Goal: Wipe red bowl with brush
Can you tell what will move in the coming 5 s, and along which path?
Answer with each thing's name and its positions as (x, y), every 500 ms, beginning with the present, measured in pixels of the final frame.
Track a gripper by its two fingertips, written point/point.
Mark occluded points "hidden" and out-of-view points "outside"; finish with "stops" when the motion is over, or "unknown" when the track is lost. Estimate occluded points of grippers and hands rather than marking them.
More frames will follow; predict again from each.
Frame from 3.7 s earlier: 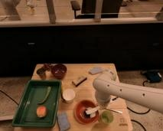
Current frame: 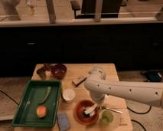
white dish brush with black bristles: (96, 105) (96, 105) (96, 104) (95, 103) (92, 102) (89, 104) (91, 104) (94, 102) (89, 102) (90, 107) (95, 104)
robot's right gripper: (98, 106)/(97, 105) (97, 105)/(96, 105) (97, 105)/(96, 104) (97, 103)/(96, 103) (94, 102)/(93, 101) (90, 104)/(89, 104) (96, 105)/(95, 104) (96, 101)/(95, 100) (90, 101)/(89, 101) (94, 106)/(93, 106) (98, 101)/(97, 101)

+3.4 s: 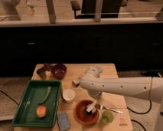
white dish brush with black bristles: (95, 102) (89, 101) (88, 107) (97, 105) (90, 102) (90, 104) (93, 107) (96, 105) (96, 105) (95, 106) (93, 105)
robot's right gripper: (97, 101)/(96, 101) (91, 101)/(90, 100) (92, 106)/(91, 106) (99, 103)/(98, 102) (92, 99)/(91, 99) (89, 104)/(88, 103) (97, 105)/(96, 105) (96, 100)/(95, 100) (86, 102)/(85, 102) (93, 105)/(92, 105) (97, 101)/(96, 101)

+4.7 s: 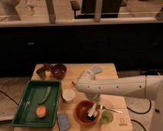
white dish brush with black bristles: (95, 106) (92, 104) (90, 102) stops
robot's right gripper: (97, 104)/(96, 104) (95, 100)/(94, 99) (91, 100)/(90, 99) stops

